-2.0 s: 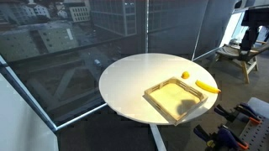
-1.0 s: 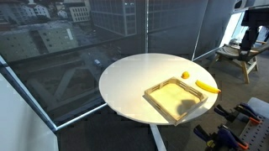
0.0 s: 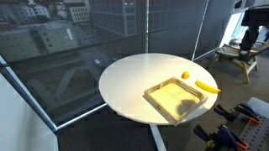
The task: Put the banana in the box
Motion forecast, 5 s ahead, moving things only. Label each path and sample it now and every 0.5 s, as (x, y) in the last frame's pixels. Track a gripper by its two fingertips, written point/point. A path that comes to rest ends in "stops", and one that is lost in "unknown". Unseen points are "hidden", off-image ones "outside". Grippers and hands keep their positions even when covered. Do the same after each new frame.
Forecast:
gripper: (245, 56)/(241, 61) (245, 56)/(241, 61) (245, 57)/(241, 62) (239, 57)/(234, 62) (231, 58)/(225, 63) (225, 59)/(218, 63) (219, 59)/(211, 63) (213, 59)/(205, 63) (209, 59)/(201, 63) (208, 60)/(199, 63) (209, 61)/(199, 64)

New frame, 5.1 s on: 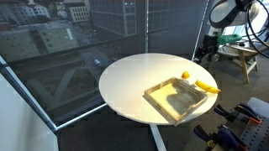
gripper: (208, 62)/(198, 64) (207, 63)/(197, 66) (209, 65)/(198, 68) (211, 67)/(200, 70) (210, 69)/(200, 72) (209, 71)/(199, 74) (210, 74)/(200, 76) (210, 74)/(201, 77) (209, 75)/(200, 78) (207, 78)/(198, 82) (207, 80)/(199, 84)

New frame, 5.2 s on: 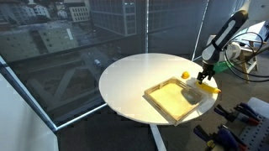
gripper: (209, 80)/(200, 84) (212, 81)/(203, 84) (212, 81)/(203, 84) (211, 81)/(202, 85) (210, 83)/(202, 87) (209, 85)/(202, 88) (208, 86)/(204, 88) (208, 86)/(204, 87) (207, 85)/(203, 86) (206, 83)/(202, 84) (206, 80)/(203, 82)

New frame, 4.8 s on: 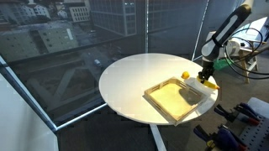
yellow banana: (207, 83) (209, 79) (210, 77) (209, 74) (209, 72) (207, 71) (205, 71) (202, 70) (200, 70) (198, 70) (195, 70)
gripper: (206, 81)/(202, 83) (208, 77)/(204, 79) (209, 74)/(205, 75) (208, 72)/(204, 73) (207, 71)/(204, 72) (207, 69)/(203, 70) (204, 69)/(200, 70) (201, 68)/(197, 70) (198, 68)/(195, 69) (196, 68)/(193, 69) (194, 68)/(191, 70)

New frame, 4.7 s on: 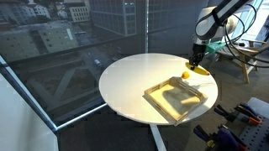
yellow banana: (197, 70) (194, 71) (192, 72) (190, 74) (189, 75) (186, 76) (184, 77) (185, 80) (187, 82) stops
gripper: (196, 68)/(192, 70) (193, 69)/(190, 71) (191, 70)/(188, 72) (189, 72)/(187, 74) (187, 73)/(185, 75) (185, 74)/(183, 76) (183, 75)/(181, 78) (183, 78)/(181, 81) (185, 79)/(183, 82) (186, 79)/(183, 81) (188, 78)/(184, 80)

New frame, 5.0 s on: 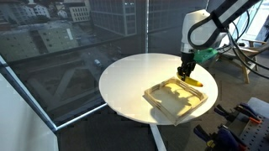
yellow banana: (189, 81) (189, 82) (188, 83) (187, 86) (185, 88) (183, 91) (182, 92) (182, 94) (183, 98) stops
gripper: (188, 78)/(184, 80) (187, 78)/(183, 81) (186, 79)/(182, 82) (185, 82)/(181, 85) (183, 85)/(179, 87) (181, 87)/(177, 90) (180, 89)/(176, 92) (180, 90)/(176, 93) (182, 87)/(173, 93) (182, 87)/(173, 93) (182, 85)/(173, 90)

